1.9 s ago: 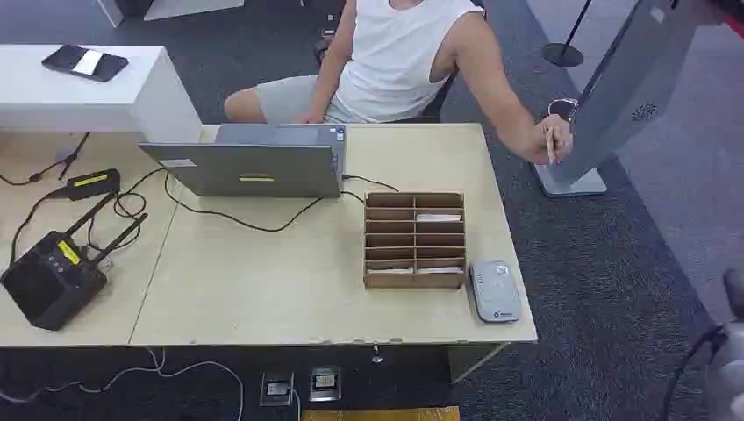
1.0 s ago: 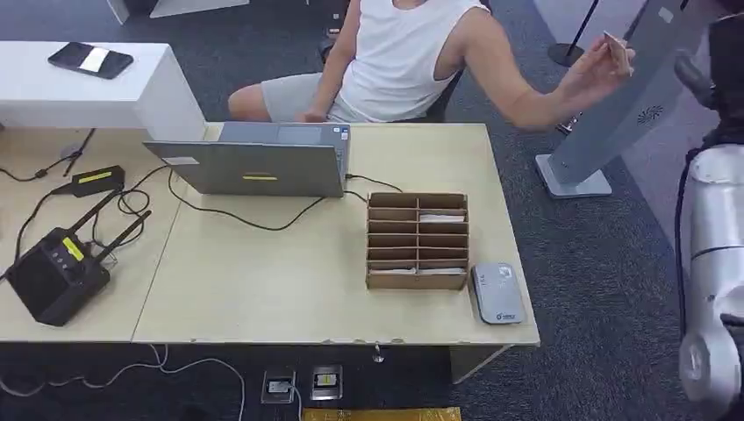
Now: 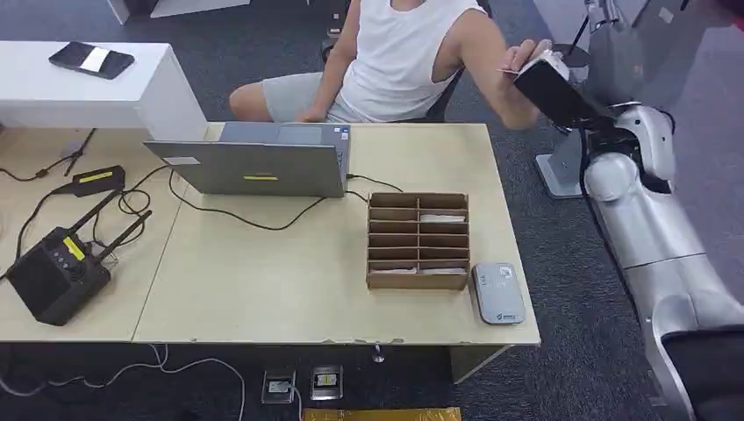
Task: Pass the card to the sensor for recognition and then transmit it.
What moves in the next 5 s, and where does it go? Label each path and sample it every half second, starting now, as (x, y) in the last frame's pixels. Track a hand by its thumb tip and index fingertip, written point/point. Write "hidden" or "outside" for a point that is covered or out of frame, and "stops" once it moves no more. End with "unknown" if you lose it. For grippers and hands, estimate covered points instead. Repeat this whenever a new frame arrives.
gold patterned card: (518, 73) (520, 73) (522, 80) (521, 124) (523, 183) (518, 231) (520, 250) (516, 258) (513, 266) (506, 270) (511, 174)
robot hand: (555, 49)/(591, 6) (525, 50)/(556, 8) (520, 73)/(537, 49) (517, 123)/(530, 109) (520, 183)/(532, 171) (516, 231)/(527, 218) (518, 249)/(527, 237) (513, 257)/(522, 245) (508, 264)/(519, 254) (501, 268)/(513, 257) (505, 172)/(520, 156)
human hand on the left: (310, 116)/(301, 121) (310, 116)/(300, 121) (312, 115)/(303, 120) (327, 52)/(320, 45) (338, 16)/(332, 3) (373, 6)/(367, 1) (390, 7)/(386, 0) (392, 5)/(385, 0) (391, 5)/(378, 0) (396, 6)/(388, 0) (395, 6)/(387, 0)
human hand on the right: (513, 77)/(511, 63) (505, 77)/(513, 64) (475, 94)/(470, 82) (418, 131)/(407, 127) (391, 150)/(379, 150) (389, 151)/(378, 154) (389, 152)/(378, 156) stops

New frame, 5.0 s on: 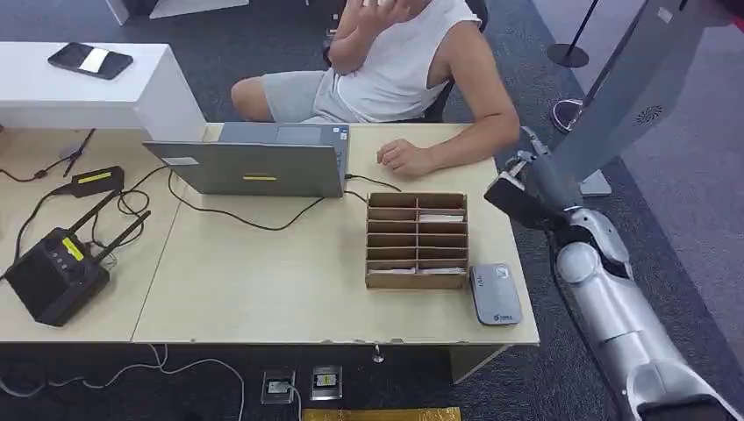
gold patterned card: (511, 174) (500, 100) (482, 111) (422, 134) (380, 153) stops
robot hand: (505, 172)/(520, 156) (493, 98)/(509, 79) (477, 107)/(491, 90) (465, 130)/(488, 84) (457, 152)/(488, 79) (458, 191)/(482, 115) (462, 247)/(479, 174) (462, 266)/(474, 206) (461, 277)/(469, 226) (449, 289)/(456, 229) (425, 294)/(422, 219)
human hand on the left: (395, 6)/(387, 0) (394, 3)/(386, 0) (390, 13)/(383, 1) (365, 20)/(354, 8) (352, 40)/(343, 39) (367, 73)/(363, 84) (371, 80)/(366, 92) stops
human hand on the right: (389, 157)/(378, 160) (398, 151)/(392, 142) (464, 125)/(467, 113) (429, 135)/(430, 126) (387, 138)/(382, 133) (376, 105)/(368, 105) (368, 87)/(361, 92) stops

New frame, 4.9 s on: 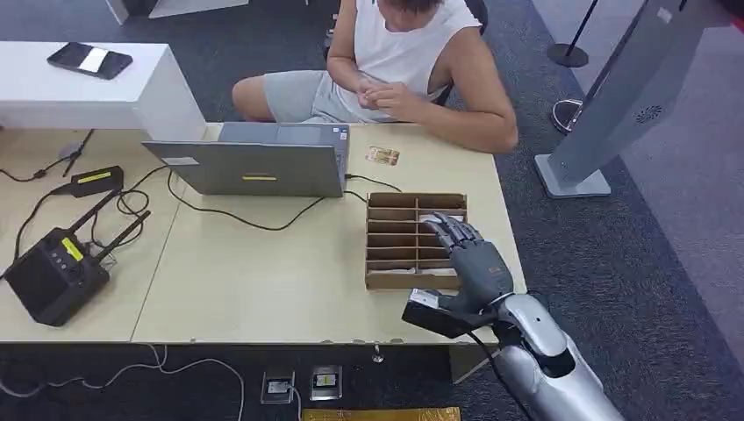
brown card: hidden hidden hidden hidden hidden (442, 269) (444, 269) (445, 267) (450, 217) (458, 134) (463, 104)
robot hand: (424, 294)/(421, 219) (428, 292)/(428, 219) (431, 289)/(435, 220) (434, 287)/(441, 223) (436, 284)/(442, 233) (438, 281)/(444, 243) (440, 277)/(449, 251) (440, 274)/(452, 252) (445, 220)/(459, 200) (455, 131)/(469, 113) (459, 101)/(473, 74)
human hand on the left: (373, 83)/(370, 94) (374, 83)/(370, 95) (374, 83)/(370, 95) (375, 83)/(370, 95) (376, 85)/(371, 96) (377, 87)/(372, 96) (379, 87)/(373, 96) (376, 80)/(374, 92) (369, 68)/(369, 81) (362, 55)/(359, 67) (364, 30)/(356, 35)
human hand on the right: (373, 88)/(365, 94) (375, 87)/(367, 93) (376, 86)/(369, 93) (378, 85)/(371, 92) (378, 88)/(371, 93) (379, 90)/(372, 95) (379, 91)/(372, 96) (379, 90)/(371, 96) (400, 89)/(391, 91) (434, 89)/(426, 84) (460, 108)/(455, 100)

